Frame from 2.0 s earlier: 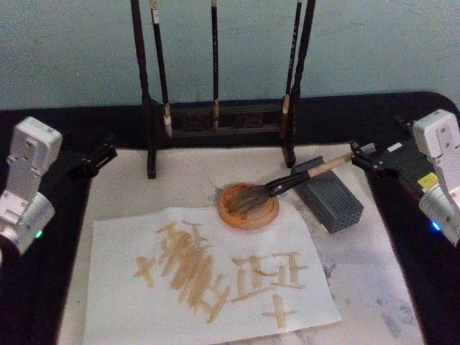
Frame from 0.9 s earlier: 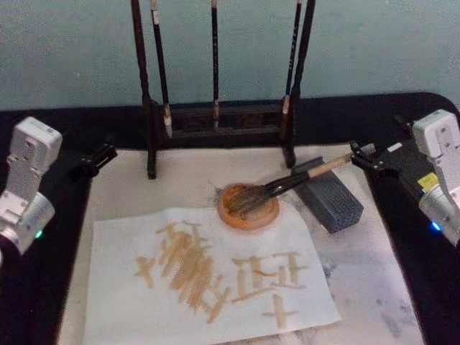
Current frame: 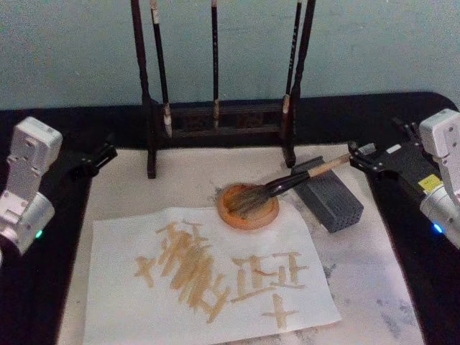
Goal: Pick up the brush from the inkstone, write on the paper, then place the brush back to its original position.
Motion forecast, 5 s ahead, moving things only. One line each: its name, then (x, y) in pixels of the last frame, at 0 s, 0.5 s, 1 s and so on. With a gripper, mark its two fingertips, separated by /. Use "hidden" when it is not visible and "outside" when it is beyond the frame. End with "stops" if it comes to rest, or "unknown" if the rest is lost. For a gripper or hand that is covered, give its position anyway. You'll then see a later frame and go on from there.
robot's right gripper: (351, 149)/(392, 126) (345, 160)/(385, 139) (346, 166)/(382, 151) (354, 163)/(380, 161) (366, 159)/(383, 165) (372, 158)/(385, 170) (372, 157)/(383, 170) (374, 151)/(384, 166) (371, 150)/(379, 168) (364, 149)/(371, 167) (357, 147)/(362, 166)

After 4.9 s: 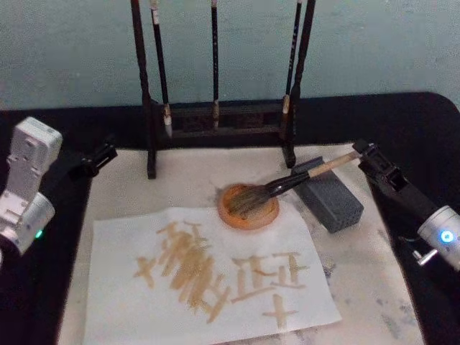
large calligraphy brush with wooden handle: (295, 180) (295, 180) (295, 180) (295, 180) (295, 179) (295, 179) (297, 176) (298, 173) (294, 169) (288, 165) (268, 177)
robot's right gripper: (358, 148)/(364, 167) (354, 148)/(360, 167) (355, 147)/(360, 166) (355, 151)/(359, 162) (358, 156)/(359, 159) (358, 156)/(359, 159) (358, 157)/(359, 160) (362, 152)/(362, 155) (360, 144)/(360, 146) (355, 135)/(355, 138) (332, 137)/(334, 138)

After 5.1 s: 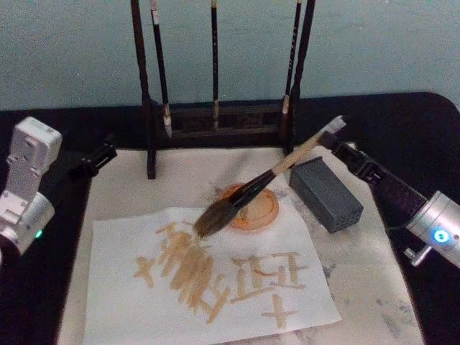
large calligraphy brush with wooden handle: (263, 180) (226, 210) (232, 218) (245, 220) (270, 214) (272, 208) (255, 215) (237, 230) (249, 230) (264, 223) (256, 207)
robot's right gripper: (324, 140)/(326, 141) (287, 163)/(289, 163) (280, 181)/(282, 181) (302, 179)/(305, 179) (326, 177)/(329, 177) (336, 162)/(339, 161) (291, 175)/(295, 172) (274, 189)/(278, 186) (297, 188)/(301, 186) (318, 185)/(322, 182) (308, 167)/(312, 164)

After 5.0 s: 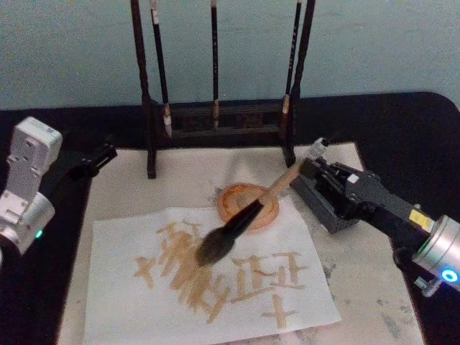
large calligraphy brush with wooden handle: (256, 207) (224, 224) (234, 234) (255, 230) (270, 214) (279, 190) (289, 166) (295, 163) (299, 166) (303, 169) (301, 169)
robot's right gripper: (308, 167)/(312, 164) (272, 181)/(276, 178) (282, 192)/(285, 189) (308, 189)/(311, 187) (326, 179)/(329, 177) (330, 147)/(333, 146) (354, 127)/(356, 127) (369, 127)/(371, 128) (369, 136)/(371, 138) (364, 144)/(366, 146) (362, 145)/(364, 148)

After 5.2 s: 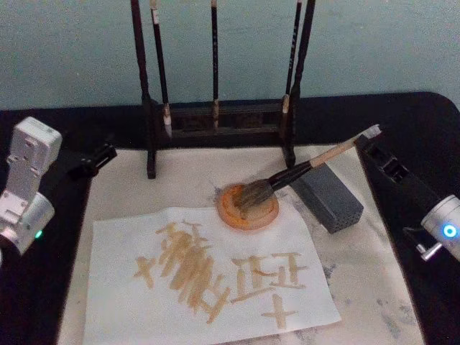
large calligraphy brush with wooden handle: (300, 170) (299, 170) (296, 174) (294, 179) (294, 181) stops
robot's right gripper: (362, 143)/(364, 145) (364, 138)/(366, 140) (357, 149)/(358, 151) (357, 155)/(359, 157) (357, 160)/(358, 162) (356, 159)/(358, 162) (354, 155)/(363, 166) (355, 158)/(372, 174) (356, 165)/(379, 178) (357, 180)/(390, 178) (322, 200)/(361, 176)

